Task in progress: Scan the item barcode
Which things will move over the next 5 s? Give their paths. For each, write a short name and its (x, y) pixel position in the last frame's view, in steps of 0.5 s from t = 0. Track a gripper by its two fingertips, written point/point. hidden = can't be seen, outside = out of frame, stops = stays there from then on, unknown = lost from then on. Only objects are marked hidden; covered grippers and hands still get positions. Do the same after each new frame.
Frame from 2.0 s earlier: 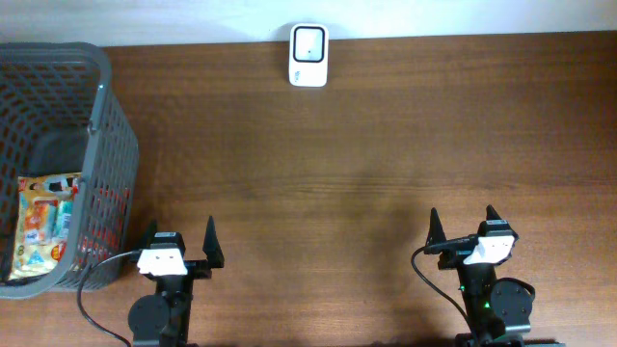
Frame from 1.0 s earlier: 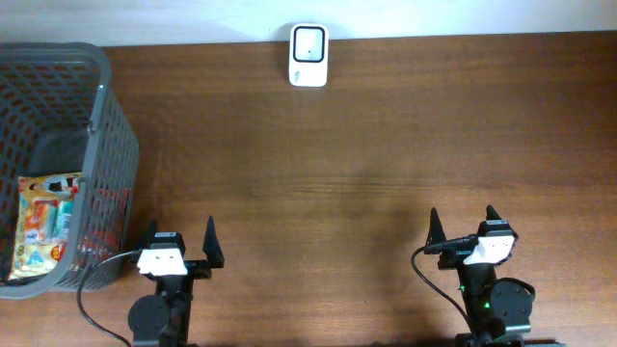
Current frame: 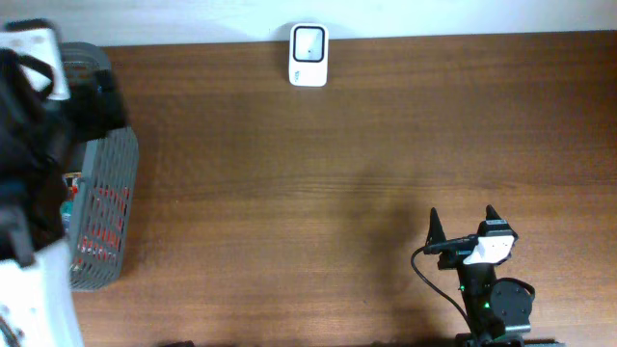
teal tissue pack: (64, 220) hidden hidden hidden (209, 81) (278, 153) (299, 175) stops
orange tissue pack: hidden hidden hidden hidden hidden (39, 230) (39, 230) hidden hidden (39, 162) (123, 100)
robot's left gripper: (35, 93)/(109, 79) (11, 217)/(53, 180) (57, 228)/(86, 208) (60, 211)/(63, 208) (122, 70)/(126, 68) (285, 153)/(288, 152) (261, 85)/(295, 79) outside/(31, 172) (34, 247)/(70, 228) outside (290, 111)/(290, 111)

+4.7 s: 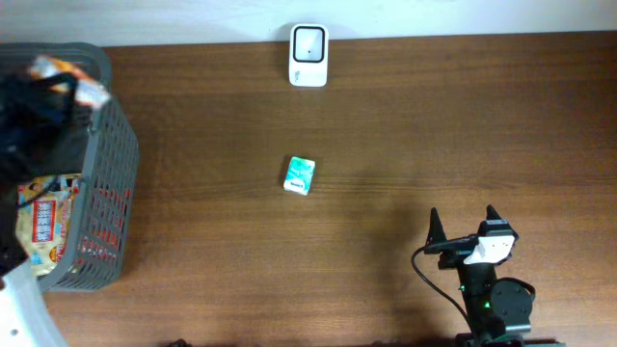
orange tissue pack: (69, 82) (158, 113) (247, 144) (335, 174) stops
red candy bag: (99, 227) (99, 227) (99, 227) (99, 227) (99, 227) (94, 223) (67, 181) (164, 109) (362, 142) (386, 179) (386, 179)
robot's left gripper: (70, 83)/(70, 83) (330, 152)/(331, 152) (302, 140)/(326, 133) outside/(32, 60) (45, 229)/(80, 200) (77, 235)/(99, 218) (48, 171)/(48, 171) (135, 88)/(135, 88) (393, 150)/(393, 150) (288, 70)/(340, 72) outside/(6, 130)

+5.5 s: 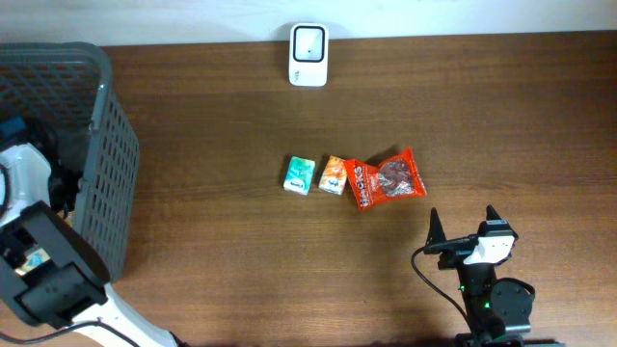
red candy bag: (386, 179) (386, 179) (386, 179) (386, 179) (386, 179) (386, 179) (386, 179) (386, 179) (384, 179) (381, 175) (377, 170)
yellow wipes packet: (45, 226) (44, 211) (66, 140) (166, 100) (236, 161) (240, 178) stops
robot's left gripper: (45, 236)/(87, 209) (67, 226)/(67, 226) (2, 118)/(2, 118) (175, 76)/(175, 76) (252, 167)/(260, 161) (187, 95)/(247, 78) (152, 113)/(208, 88) stops
robot's right gripper: (435, 210)/(485, 207) (435, 210)/(485, 207) (435, 210)/(486, 207) (435, 210)/(486, 207) (435, 210)/(486, 207) (435, 210)/(486, 207) (409, 221)/(455, 196) (406, 165)/(451, 148) (393, 175)/(418, 196) (388, 188)/(400, 203) (397, 187)/(397, 187)

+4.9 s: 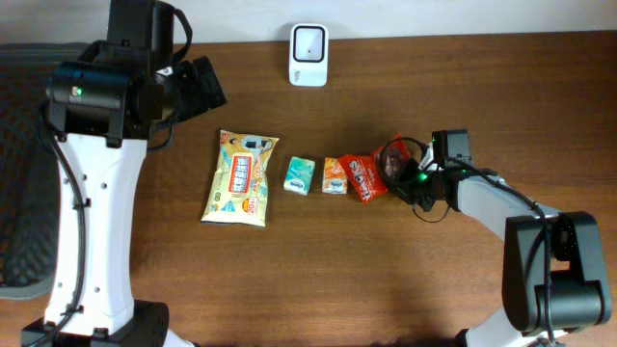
orange tissue pack: (335, 175) (335, 175) (335, 175) (335, 174) (335, 174) (335, 173) (335, 173) (335, 173) (335, 173) (335, 161) (352, 168)
red candy bag: (377, 170) (378, 170) (380, 168) (387, 162) (393, 157) (413, 163) (436, 174) (443, 177) (444, 176) (444, 175) (452, 178)
robot's right gripper: (391, 186)/(391, 186) (376, 177)/(410, 184) (352, 193)/(389, 179) (380, 174)/(380, 174) (418, 129)/(418, 129) (475, 168)/(484, 179) (438, 169)/(441, 170) (352, 144)/(389, 147) (314, 172)/(337, 167) (336, 175)/(337, 175) (366, 169)/(368, 170)

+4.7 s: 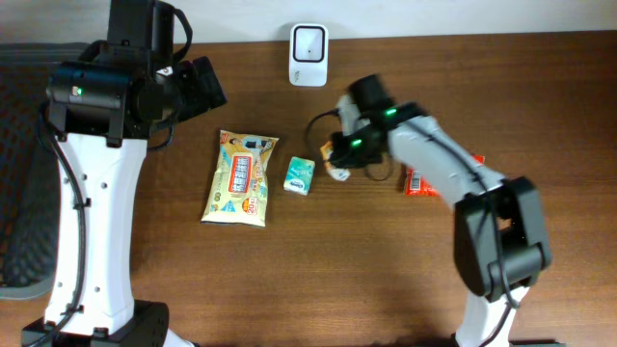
orange tissue pack: (335, 161) (367, 174) (381, 174) (373, 172) (364, 177) (358, 179) (366, 177) (385, 175) (395, 178) (395, 178) hidden
red candy bag: (444, 175) (459, 180) stops
robot's right gripper: (332, 163)/(333, 163) (377, 173)/(384, 182) (378, 167)/(396, 170) (376, 175)/(376, 175) (363, 174)/(363, 174) (366, 174)/(385, 181) (355, 171)/(355, 171) (391, 174)/(402, 179) (331, 155)/(365, 157) (321, 179)/(339, 182) (289, 173)/(297, 172)

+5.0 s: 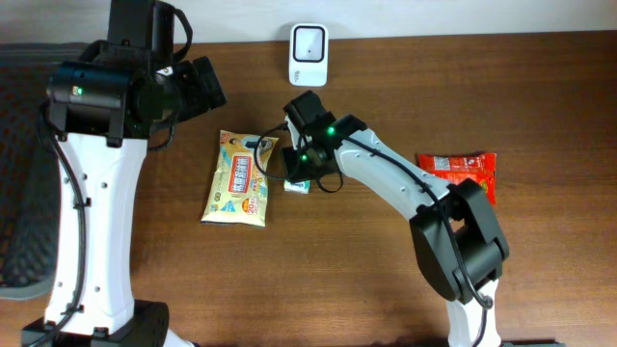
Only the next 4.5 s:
teal tissue pack: (298, 175) (326, 172) (337, 171) (328, 171) (329, 173) (332, 175) (342, 177) (364, 175) (373, 173) (373, 173)
yellow wipes packet: (240, 178) (240, 178) (240, 178) (240, 178) (240, 178) (240, 178) (240, 178) (240, 178) (240, 178) (285, 167)
robot's right gripper: (289, 173)/(297, 172) (325, 174)/(327, 174) (312, 163)/(335, 159) (336, 170)/(336, 170) (332, 168)/(332, 168) (339, 166)/(357, 168) (335, 165)/(335, 165) (386, 165)/(396, 169) (269, 174)/(302, 167) (277, 183)/(277, 183)

